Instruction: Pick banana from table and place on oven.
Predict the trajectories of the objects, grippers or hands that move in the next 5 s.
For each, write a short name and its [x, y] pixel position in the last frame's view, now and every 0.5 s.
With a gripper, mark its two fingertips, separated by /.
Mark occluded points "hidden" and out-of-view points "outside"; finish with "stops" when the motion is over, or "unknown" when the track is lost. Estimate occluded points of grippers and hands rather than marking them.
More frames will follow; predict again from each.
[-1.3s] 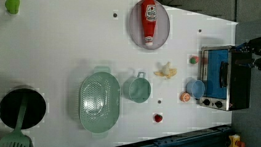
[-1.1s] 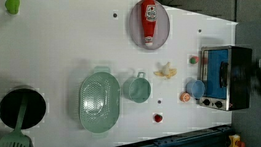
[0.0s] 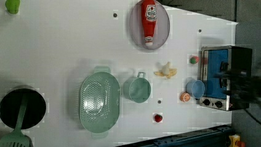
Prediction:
peeled toy banana: [166, 71] [166, 71] [166, 72] [166, 73] [173, 71] [208, 69] [240, 72] [249, 78] [249, 78] [249, 72] [246, 71]
black robot gripper: [215, 75]/[224, 92] [184, 73]/[194, 87] [167, 72]/[177, 83] [162, 73]/[169, 82] [168, 72]/[172, 77] [201, 71]/[206, 77] [234, 73]/[238, 79] [245, 79]/[249, 84] [244, 79]/[248, 84] [245, 73]/[249, 79] [247, 71]/[253, 81]

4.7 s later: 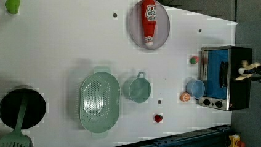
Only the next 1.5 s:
black robot gripper: [244, 71]/[248, 79] [250, 71]/[257, 82] outside outside

